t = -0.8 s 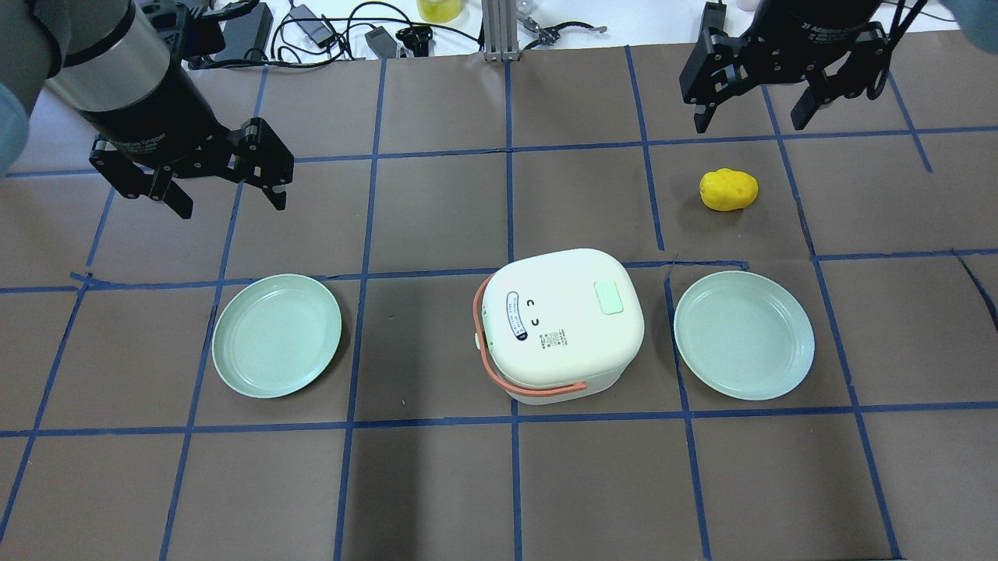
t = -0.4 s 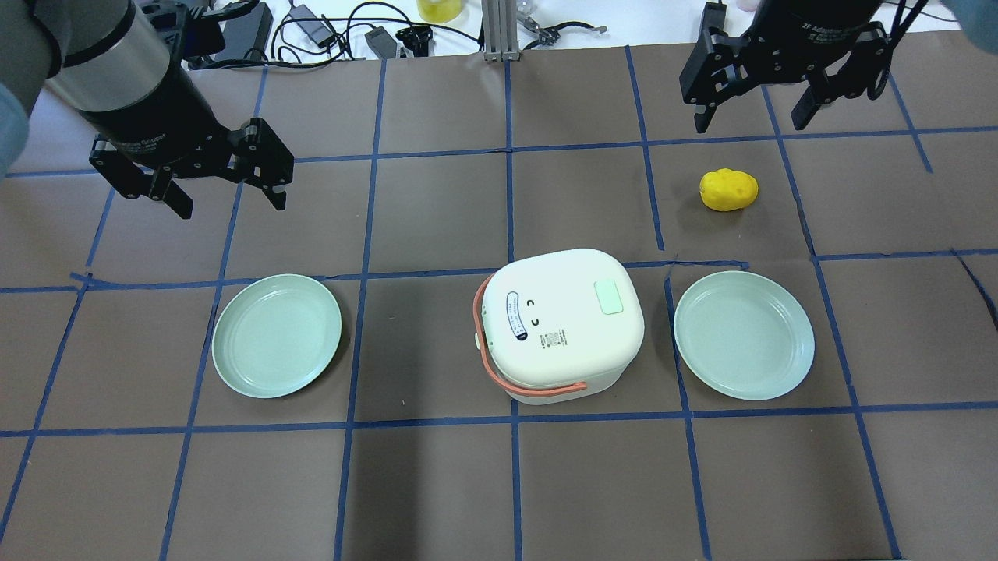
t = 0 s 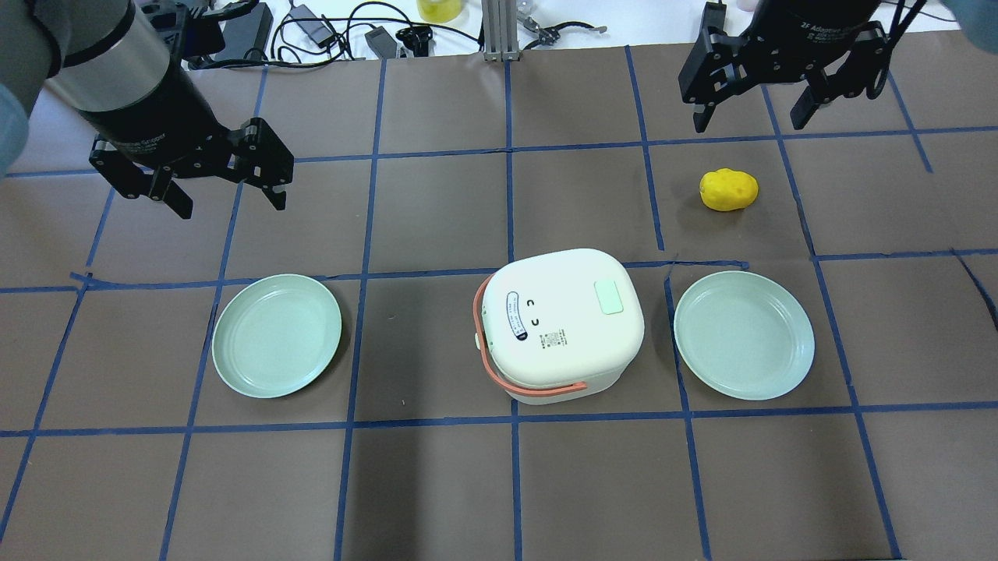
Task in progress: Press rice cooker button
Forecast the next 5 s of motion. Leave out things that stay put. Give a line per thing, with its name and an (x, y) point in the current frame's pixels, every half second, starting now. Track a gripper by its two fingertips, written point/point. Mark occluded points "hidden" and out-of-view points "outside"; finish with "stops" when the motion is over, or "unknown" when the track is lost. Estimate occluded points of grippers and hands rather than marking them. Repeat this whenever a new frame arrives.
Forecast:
robot's right gripper: (702, 124)/(792, 121) (703, 125)/(788, 122) (721, 140)/(752, 139) (690, 208)/(690, 208) (647, 268)/(647, 268) (621, 284)/(621, 284) (610, 295)/(610, 295) (616, 293)/(616, 293) (609, 253)/(658, 249) (670, 159)/(755, 151) (718, 121)/(803, 110)

